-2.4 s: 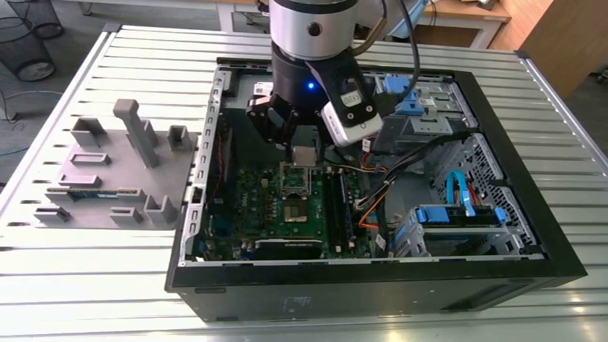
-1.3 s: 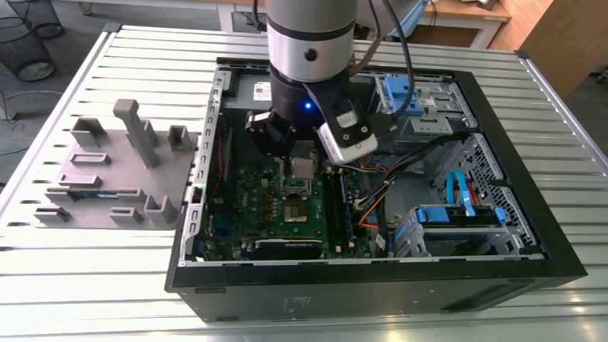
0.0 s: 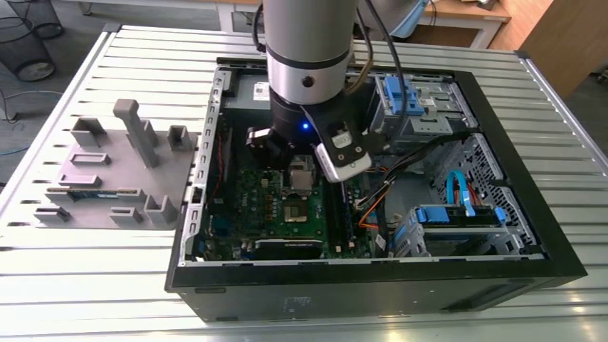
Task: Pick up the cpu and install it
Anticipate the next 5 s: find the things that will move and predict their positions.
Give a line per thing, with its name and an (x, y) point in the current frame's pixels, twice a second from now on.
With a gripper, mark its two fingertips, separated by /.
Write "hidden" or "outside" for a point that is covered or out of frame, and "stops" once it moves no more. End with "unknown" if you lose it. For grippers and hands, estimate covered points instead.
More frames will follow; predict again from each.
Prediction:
square silver CPU: (301, 180) (301, 181) (300, 181) (300, 181) (299, 182) (299, 185) (297, 187) stops

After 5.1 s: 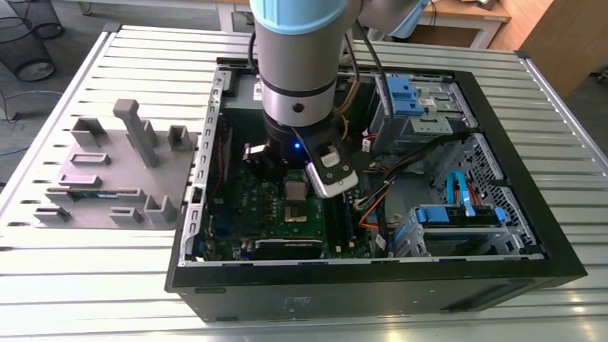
square silver CPU: (295, 191) (295, 192) (295, 193) (295, 194) (295, 195) (295, 198) (295, 200) stops
gripper: (312, 194)/(287, 194) (311, 194)/(287, 195) (311, 194)/(287, 195) (311, 195)/(287, 195) (311, 198)/(287, 198) (311, 203)/(287, 203) stops

